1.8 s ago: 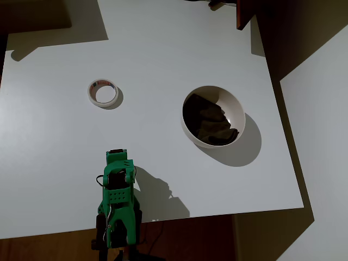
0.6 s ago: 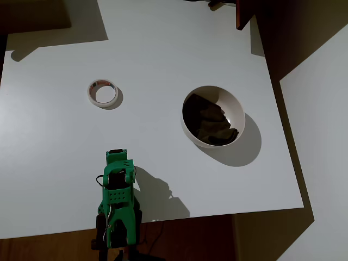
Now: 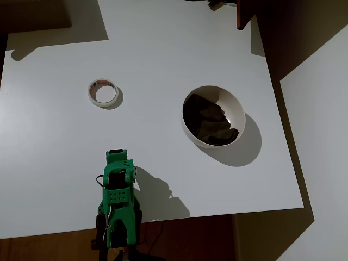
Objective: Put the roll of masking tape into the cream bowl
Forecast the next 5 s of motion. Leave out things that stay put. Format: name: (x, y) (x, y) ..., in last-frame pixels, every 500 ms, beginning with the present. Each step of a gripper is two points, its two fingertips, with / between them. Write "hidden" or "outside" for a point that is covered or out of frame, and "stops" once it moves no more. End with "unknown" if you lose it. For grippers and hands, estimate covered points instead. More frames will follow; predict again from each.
gripper: (119, 155)/(119, 155) (117, 155)/(117, 154) (113, 137)/(113, 136) (110, 120)/(110, 120) (109, 107)/(109, 106) (104, 102)/(104, 102) (113, 102)/(114, 93) (111, 105)/(111, 96) (113, 106)/(113, 96) (103, 108)/(103, 98) (105, 109)/(105, 101)

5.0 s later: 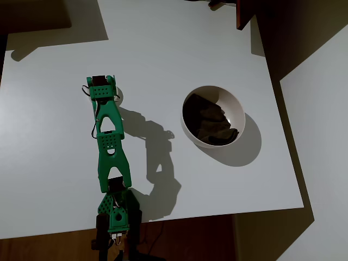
roll of masking tape: (103, 93) (103, 93) (106, 96) (104, 97) (90, 75) (111, 57) (174, 68) (227, 101) (222, 108) (216, 114) (213, 116)
gripper: (105, 109)/(105, 101) (110, 110)/(110, 103) (109, 112)/(109, 109) (105, 111)/(105, 109) (90, 91)/(90, 89) (113, 77)/(113, 75) (167, 85)/(168, 82) (216, 113)/(218, 111) (216, 132)/(218, 130) (209, 125)/(210, 123) (206, 127)/(207, 126)

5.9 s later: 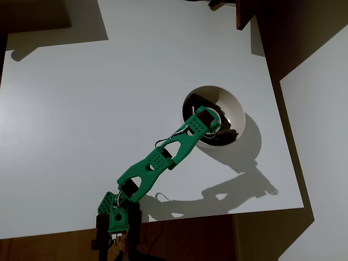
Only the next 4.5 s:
gripper: (204, 125)/(204, 125) (196, 98)/(196, 98) (141, 85)/(141, 85) (108, 107)/(108, 107) (111, 129)/(111, 129) (117, 145)/(117, 145) (118, 153)/(118, 153) stops

